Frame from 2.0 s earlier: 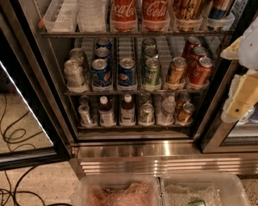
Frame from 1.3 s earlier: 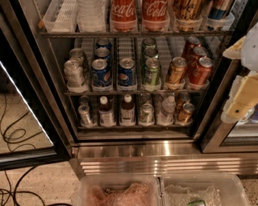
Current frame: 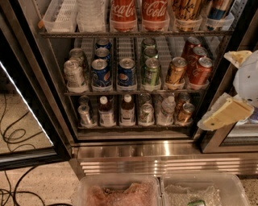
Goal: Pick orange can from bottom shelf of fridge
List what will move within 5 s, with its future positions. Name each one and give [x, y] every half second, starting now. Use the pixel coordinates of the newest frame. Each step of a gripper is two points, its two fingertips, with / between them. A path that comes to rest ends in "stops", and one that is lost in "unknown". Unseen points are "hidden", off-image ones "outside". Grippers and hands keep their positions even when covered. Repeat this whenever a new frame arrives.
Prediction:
robot gripper with yellow fingers: [225, 56]/[200, 126] [224, 57]/[198, 127] [219, 66]/[192, 133] [211, 78]/[186, 141] [204, 89]/[179, 148] [202, 91]/[175, 150] [198, 95]/[170, 153] [193, 102]/[164, 157] [187, 108]/[158, 159] [190, 109]/[163, 158] [203, 110]/[177, 156]

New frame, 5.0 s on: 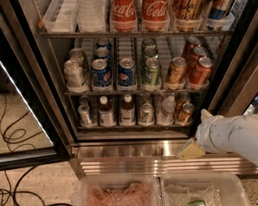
robot gripper with yellow fingers: [203, 110]/[177, 156] [199, 109]/[174, 156] [193, 109]/[170, 156] [189, 109]/[166, 151] [191, 109]/[167, 149] [191, 111]/[167, 147] [193, 110]/[169, 146] [189, 110]/[166, 145] [190, 112]/[166, 144] [195, 112]/[170, 142] [199, 112]/[174, 139]

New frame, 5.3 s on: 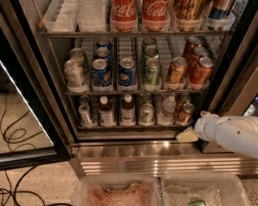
robot gripper with yellow fingers: [202, 112]/[177, 138] [201, 111]/[174, 139] [200, 110]/[171, 139] [196, 110]/[168, 140] [195, 108]/[167, 138] [194, 106]/[168, 135] [195, 105]/[170, 133] [196, 105]/[172, 132] [196, 105]/[172, 132] [196, 105]/[172, 131] [196, 103]/[171, 129]

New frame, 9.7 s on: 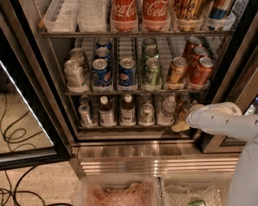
orange can: [185, 113] [185, 113] [185, 113] [185, 113] [185, 113] [184, 113] [184, 112] [184, 115] [185, 118] [186, 122] [184, 123]
orange can: [182, 103] [182, 103] [182, 103] [182, 103] [182, 103] [182, 103] [182, 103] [183, 106] [184, 108] [185, 111] [185, 112]
robot gripper with yellow fingers: [195, 101]/[171, 128] [193, 102]/[175, 124] [191, 104]/[178, 119] [191, 104]/[178, 119] [191, 105]/[178, 119] [192, 105]/[178, 118] [192, 103]/[177, 116] [191, 104]/[177, 117] [192, 107]/[179, 119] [194, 109]/[181, 122] [192, 111]/[181, 123]

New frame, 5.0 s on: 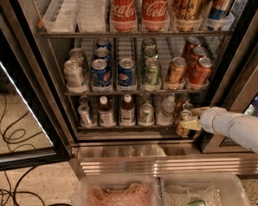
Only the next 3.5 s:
robot gripper with yellow fingers: [192, 111]/[181, 123] [191, 112]/[187, 117] [191, 113]/[189, 115] [191, 113]/[189, 115] [195, 109]/[183, 122] [199, 105]/[176, 128] [199, 105]/[176, 128] [205, 110]/[178, 138]

